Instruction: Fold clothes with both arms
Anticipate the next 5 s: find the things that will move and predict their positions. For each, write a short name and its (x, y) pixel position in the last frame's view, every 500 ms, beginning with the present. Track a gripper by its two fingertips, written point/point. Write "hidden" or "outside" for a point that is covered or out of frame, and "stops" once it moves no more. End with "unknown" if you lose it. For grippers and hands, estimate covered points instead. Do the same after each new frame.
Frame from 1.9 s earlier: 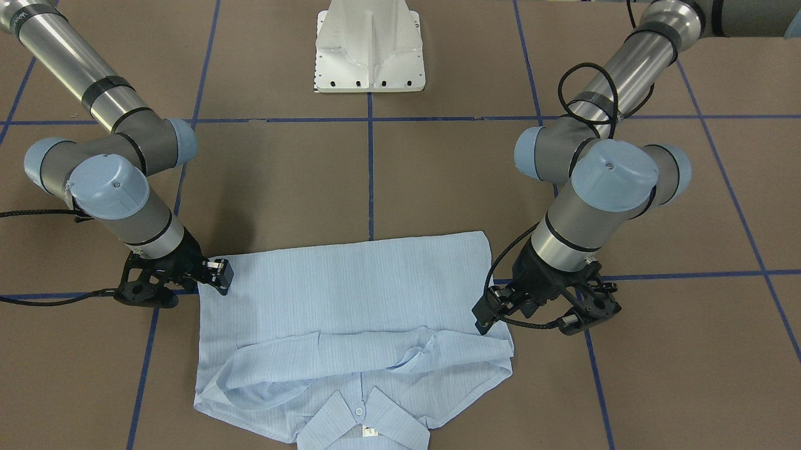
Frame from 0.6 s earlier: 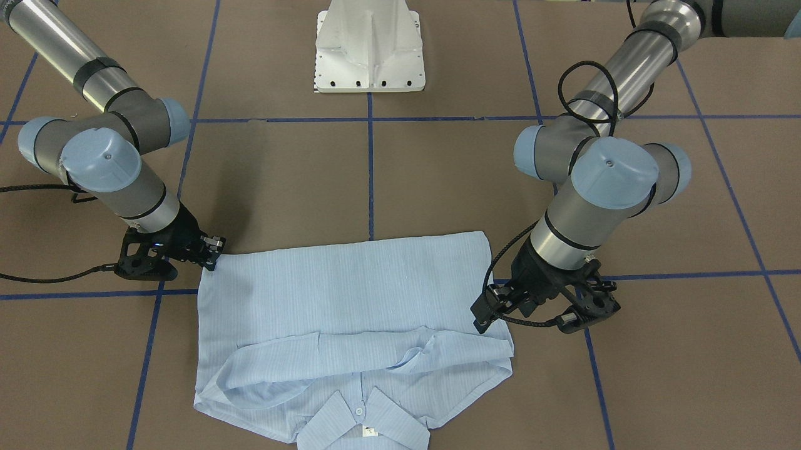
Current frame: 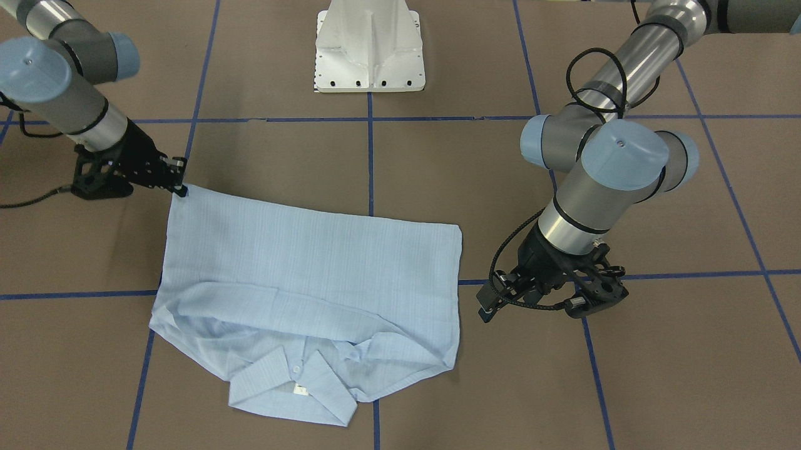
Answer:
light blue shirt: (310, 300) (279, 246) (250, 195) (251, 191) (252, 186) (253, 183) (253, 183) (253, 183) (252, 183) (252, 183) (262, 191)
robot's left gripper: (526, 307)/(484, 319) (524, 299)/(484, 312) (516, 285)/(477, 297) (497, 271)/(457, 279) (443, 209)/(402, 213) (407, 164)/(369, 171) (408, 173)/(375, 182) (399, 177)/(369, 186) (395, 183)/(366, 191) (385, 183)/(370, 188) (377, 183)/(376, 183)
robot's right gripper: (186, 204)/(186, 204) (181, 116)/(180, 116) (199, 59)/(199, 59) (217, 46)/(211, 52) (219, 61)/(192, 82) (189, 83)/(157, 107) (186, 86)/(154, 111) (185, 89)/(152, 113) (184, 91)/(151, 115) stops

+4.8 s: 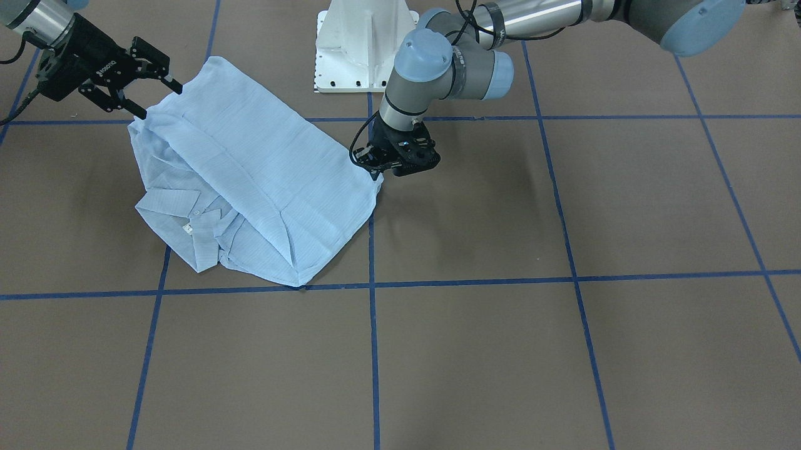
light blue shirt: (252, 183) (283, 208) (315, 233) (331, 254) (342, 272) (347, 280) stops
robot's left gripper: (374, 180)/(374, 180) (395, 208)/(395, 208) (419, 281)/(419, 281) (438, 360)/(438, 360) (446, 378)/(429, 382) (493, 363)/(446, 370) (520, 299)/(475, 303) (527, 266)/(482, 267) (526, 266)/(482, 267) (524, 265)/(480, 267) (512, 261)/(469, 261)
robot's right gripper: (181, 93)/(148, 117) (184, 112)/(150, 135) (183, 129)/(149, 152) (188, 140)/(153, 162) (196, 153)/(160, 175) (237, 169)/(198, 188) (316, 174)/(272, 189) (345, 163)/(304, 178) (342, 161)/(305, 174) (334, 167)/(297, 180) (317, 175)/(279, 187)

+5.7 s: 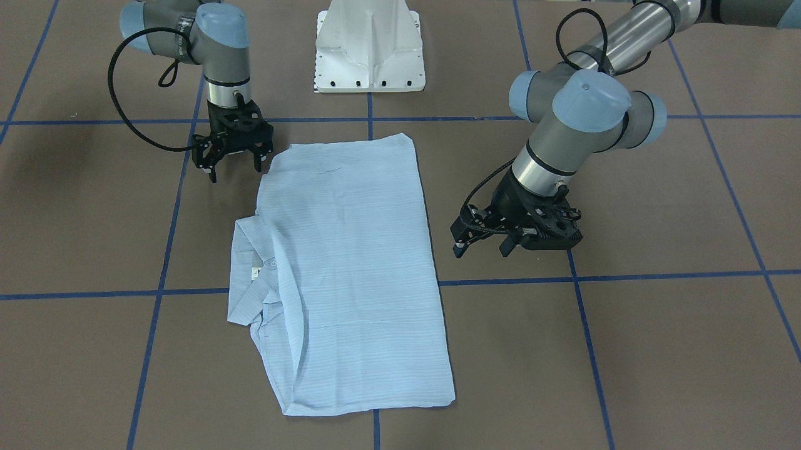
robot's left gripper: (501, 255)/(458, 256) (497, 254)/(454, 254) (465, 222)/(424, 223) (422, 156)/(385, 161) (418, 138)/(385, 146) (416, 143)/(392, 150) (405, 148)/(402, 149) (400, 144)/(400, 145) (398, 137)/(397, 138) stops
robot's right gripper: (262, 173)/(222, 183) (247, 172)/(204, 183) (269, 160)/(224, 176) (272, 140)/(228, 156) (274, 136)/(229, 150) (276, 136)/(230, 150) (275, 137)/(229, 151) (276, 138)/(230, 149) (295, 139)/(255, 136) (315, 154)/(281, 140) (314, 161)/(283, 145)

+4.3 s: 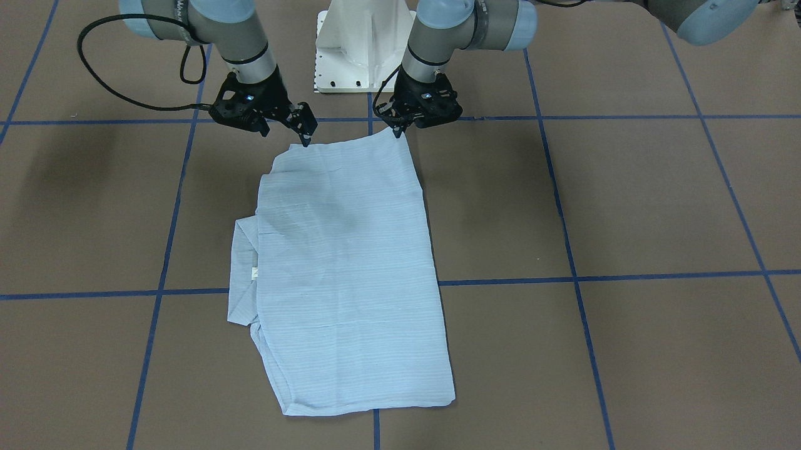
light blue shirt: (347, 279) (347, 279) (347, 279) (347, 279) (346, 278) (346, 278) (346, 266) (349, 241) (356, 215) (359, 210) (359, 230)
robot's left gripper: (397, 137)/(396, 137) (394, 136)/(394, 136) (394, 136)/(393, 136) (394, 136)/(393, 136) (394, 137)/(394, 137) (394, 137)/(394, 137) (392, 129)/(392, 129) (397, 88)/(396, 88) (406, 52)/(405, 52) (413, 92)/(413, 92) (416, 156)/(415, 156)
robot's right gripper: (309, 148)/(273, 137) (315, 160)/(283, 144) (314, 161)/(283, 144) (317, 158)/(286, 142) (312, 159)/(292, 148) (303, 155)/(302, 154) (307, 143)/(306, 143) (310, 111)/(310, 110) (316, 71)/(315, 71) (304, 118)/(304, 118) (304, 165)/(303, 165)

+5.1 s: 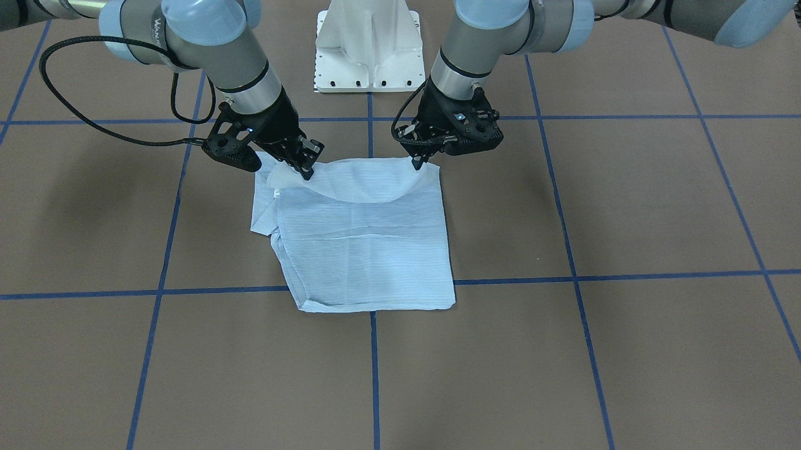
robot's left gripper: (417, 166)/(416, 166) (431, 205)/(431, 205) (432, 230)/(432, 230) (436, 249)/(436, 249) (437, 255)/(436, 255) (458, 262)/(439, 267) (503, 267)/(461, 276) (645, 289)/(595, 288) outside/(757, 273) outside outside
robot's right gripper: (306, 171)/(305, 171) (315, 207)/(315, 207) (318, 230)/(318, 230) (325, 248)/(324, 248) (331, 258)/(330, 258) (339, 271)/(317, 264) (306, 285)/(260, 274) (154, 324)/(94, 324) outside outside outside

